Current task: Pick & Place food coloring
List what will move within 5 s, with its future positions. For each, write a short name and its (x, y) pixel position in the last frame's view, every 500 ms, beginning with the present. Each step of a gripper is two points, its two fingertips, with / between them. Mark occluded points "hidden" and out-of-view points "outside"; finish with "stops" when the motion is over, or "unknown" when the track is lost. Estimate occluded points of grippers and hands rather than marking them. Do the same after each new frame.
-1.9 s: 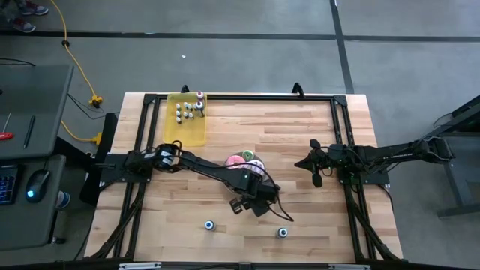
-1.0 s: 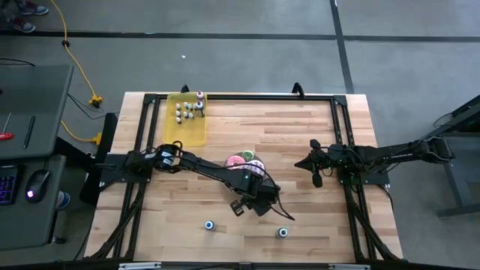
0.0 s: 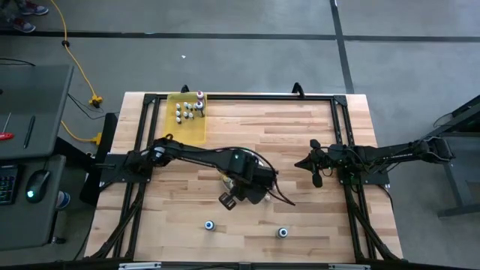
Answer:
robot's left gripper: (247, 193)/(245, 195) (241, 179)/(239, 181) (218, 167)/(217, 170) (194, 140)/(195, 142) (182, 123)/(184, 124) (181, 122)/(183, 123) (184, 122)/(186, 124) (183, 121)/(186, 124) (184, 118)/(189, 122) (186, 103)/(191, 107) (204, 91)/(208, 97)

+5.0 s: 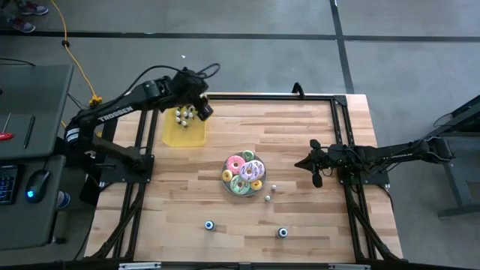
robot's left gripper: (204, 91)/(208, 97) (228, 110)/(230, 117) (256, 149)/(255, 157) (262, 181)/(260, 188) (269, 188)/(264, 200) (268, 191)/(264, 204) (269, 191)/(267, 204) stops

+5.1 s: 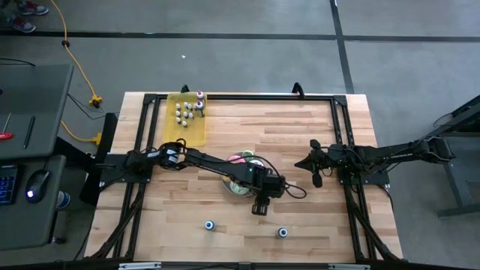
robot's left gripper: (269, 194)/(268, 201) (268, 199)/(268, 200) (268, 194)/(267, 196) (263, 190)/(262, 192) (246, 160)/(245, 162) (221, 134)/(221, 136) (204, 129)/(204, 131) (185, 118)/(187, 119) (188, 120)/(190, 122) stops

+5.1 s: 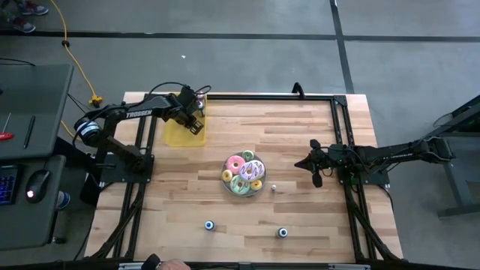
robot's left gripper: (191, 120)/(193, 122) (190, 119)/(193, 122) (191, 120)/(195, 123) (192, 118)/(196, 121) (201, 109)/(204, 113) (221, 108)/(225, 118) (238, 121)/(240, 133) (261, 147)/(261, 160) (274, 168)/(272, 181) (277, 180)/(272, 191) (278, 183)/(273, 194)

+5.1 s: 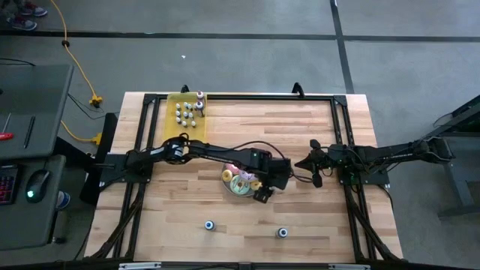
robot's left gripper: (277, 182)/(272, 193) (276, 182)/(272, 193) (276, 181)/(272, 192) (276, 183)/(273, 190) (277, 185)/(275, 191) (276, 186)/(274, 191) (276, 187)/(275, 190) (275, 185)/(274, 188) (276, 178)/(275, 181) (259, 153)/(259, 157) (232, 127)/(232, 130)

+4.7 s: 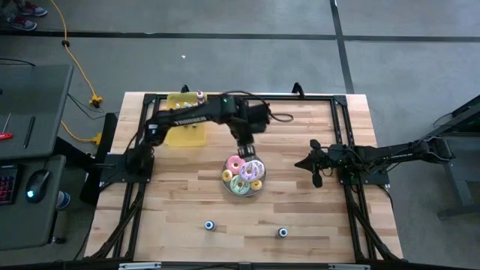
robot's left gripper: (248, 139)/(249, 142) (224, 126)/(225, 130) (200, 124)/(202, 126) (196, 118)/(198, 120) (199, 119)/(201, 121) (200, 120)/(202, 122) (201, 119)/(203, 121) (201, 121)/(203, 123) (200, 119)/(204, 124) (201, 116)/(206, 121) (205, 111)/(209, 117)

